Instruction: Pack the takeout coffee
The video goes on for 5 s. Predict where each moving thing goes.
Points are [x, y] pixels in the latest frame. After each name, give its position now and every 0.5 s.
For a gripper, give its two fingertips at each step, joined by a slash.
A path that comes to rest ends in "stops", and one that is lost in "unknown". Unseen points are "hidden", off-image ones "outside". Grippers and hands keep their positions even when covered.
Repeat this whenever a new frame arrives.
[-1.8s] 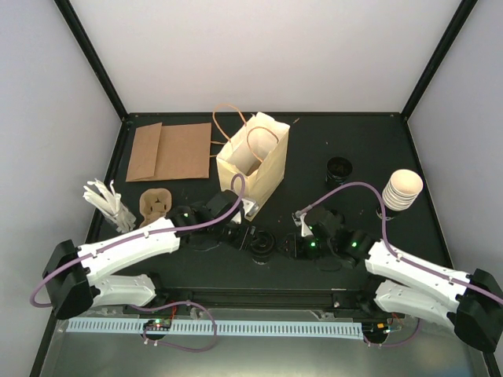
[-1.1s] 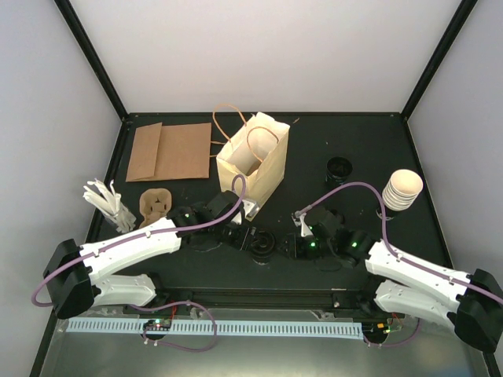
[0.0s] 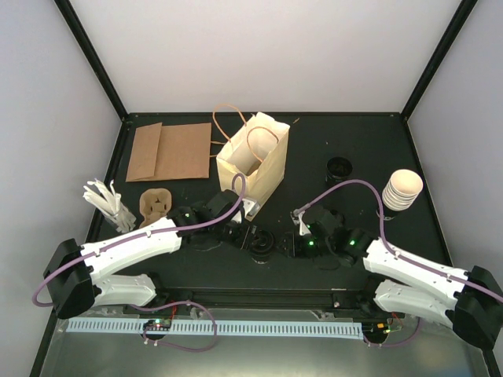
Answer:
left gripper: [253, 250]/[261, 231] [253, 249]/[261, 230] [253, 249]/[261, 230] [253, 250]/[261, 230] [250, 248]/[258, 229] [240, 243]/[247, 226] [229, 236]/[235, 220] [216, 234]/[224, 216] [214, 241]/[221, 225] stops
right gripper: [275, 251]/[277, 236] [277, 250]/[278, 236] [274, 250]/[276, 236] [275, 250]/[277, 236] [278, 248]/[278, 234] [281, 248]/[277, 232] [283, 245]/[275, 227] [285, 239]/[275, 221] [280, 244]/[267, 229] [272, 251]/[259, 236] [267, 256]/[253, 240]

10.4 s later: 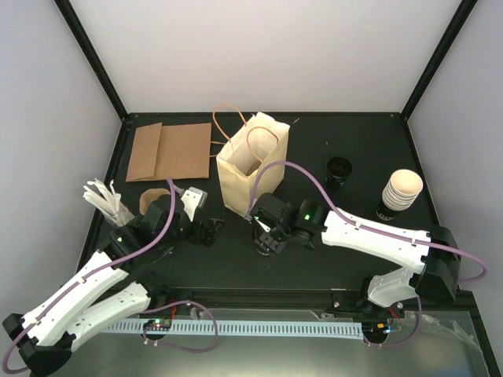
black lidded coffee cup: [266, 239] [270, 243] [269, 244] [271, 242] [271, 241] [270, 243] [272, 242] [275, 238] [279, 240] stops
left gripper: [216, 238]/[224, 221] [216, 238]/[224, 221] [216, 238]/[224, 221] [216, 238]/[224, 221] [216, 237]/[223, 220] [214, 236]/[222, 218] [211, 224]/[218, 206] [208, 208]/[212, 189] [213, 190]/[215, 172] [220, 170]/[221, 154] [232, 155]/[235, 141]
right gripper: [272, 252]/[255, 236] [274, 256]/[258, 240] [273, 258]/[257, 242] [276, 255]/[259, 239] [276, 254]/[259, 238] [275, 256]/[258, 240] [277, 255]/[261, 239] [282, 252]/[265, 235] [286, 254]/[269, 236] [289, 256]/[273, 238] [290, 254]/[273, 236]

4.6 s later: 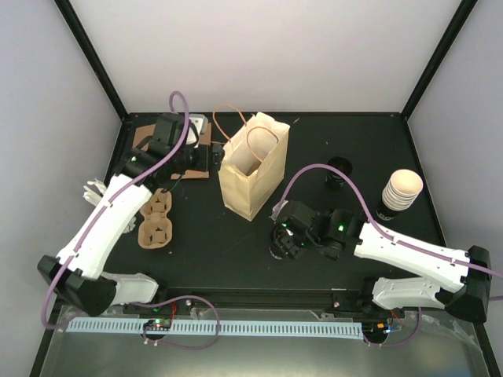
cream paper bag with handles: [252, 166] [252, 166] [252, 166] [252, 166] [252, 166] [250, 165] [245, 165] [237, 173] [225, 174] [233, 180] [241, 193]
black lidded coffee cup: [282, 242] [283, 241] [284, 241] [284, 241] [284, 240] [286, 239] [291, 238] [300, 236] [307, 234] [314, 227] [313, 207]
left gripper: [223, 163]/[225, 148] [235, 153]/[239, 139] [234, 152]/[239, 137] [229, 156]/[234, 141] [230, 149]/[236, 135] [226, 153]/[231, 142] [220, 157]/[224, 148] [207, 169]/[212, 160] [199, 172]/[203, 164] [210, 188]/[215, 180] [214, 200]/[219, 194]
right gripper: [289, 255]/[273, 237] [290, 254]/[273, 236] [291, 254]/[274, 236] [291, 253]/[275, 235] [292, 253]/[275, 235] [293, 252]/[277, 234] [298, 252]/[282, 233] [306, 250]/[290, 232] [312, 248]/[296, 230] [319, 243]/[305, 222] [318, 223]/[310, 196]

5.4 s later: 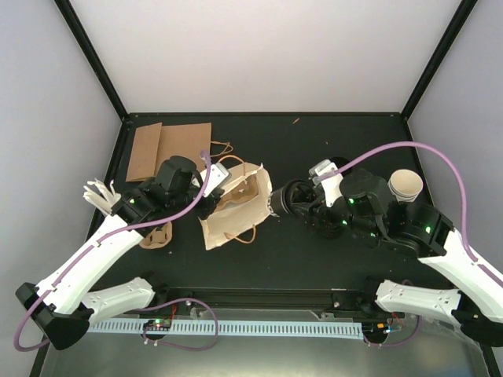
cream paper bag with handles: [234, 204] [236, 207] [242, 208] [244, 212] [246, 216] [252, 222] [256, 227] [258, 230] [259, 236] [261, 239] [262, 240]
black lidded coffee cup: [291, 198] [267, 203] [260, 229] [265, 223] [264, 223] [268, 229] [273, 231] [270, 236] [261, 240] stops
left gripper: [217, 201]/[222, 194] [220, 202]/[225, 196] [223, 204]/[228, 197] [226, 206]/[232, 200] [230, 210]/[235, 203] [234, 215]/[239, 209] [237, 220]/[243, 215] [238, 223]/[244, 218] [237, 229]/[243, 223] [236, 233]/[242, 228] [236, 235]/[243, 230]
right gripper: [297, 215]/[300, 185] [276, 218]/[282, 187] [270, 243]/[270, 213] [273, 239]/[276, 208] [271, 238]/[274, 207] [268, 242]/[277, 216] [268, 243]/[282, 220] [264, 245]/[280, 224] [254, 248]/[273, 230] [251, 248]/[273, 233] [250, 249]/[273, 235]

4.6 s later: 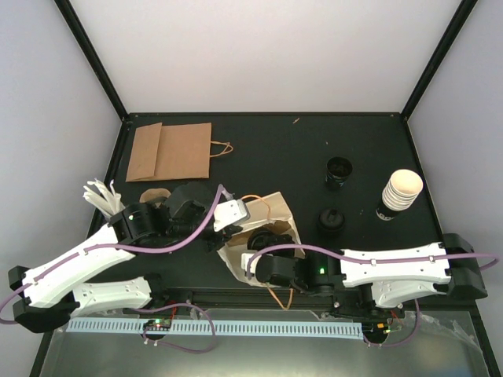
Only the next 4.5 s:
cream paper bag with handles: [262, 240] [262, 240] [259, 247] [258, 251] [257, 253] [256, 254] [256, 255] [256, 256] [254, 256] [250, 255]
black lidded coffee cup: [262, 243] [260, 244] [256, 248] [255, 251] [253, 252] [253, 256] [252, 260] [252, 264] [249, 266] [245, 268]
left gripper: [236, 234]/[242, 229] [237, 236]/[243, 231] [237, 238]/[243, 233] [237, 241]/[243, 236] [235, 243]/[241, 238] [230, 236]/[235, 228] [224, 226]/[228, 213] [218, 215]/[220, 199] [223, 215]/[226, 201] [231, 219]/[236, 208]
right gripper: [251, 248]/[274, 234] [250, 250]/[273, 235] [246, 253]/[268, 238] [244, 257]/[266, 242] [242, 257]/[265, 243] [242, 261]/[264, 247] [241, 266]/[264, 252] [241, 271]/[263, 257] [238, 273]/[261, 259] [234, 274]/[257, 261]

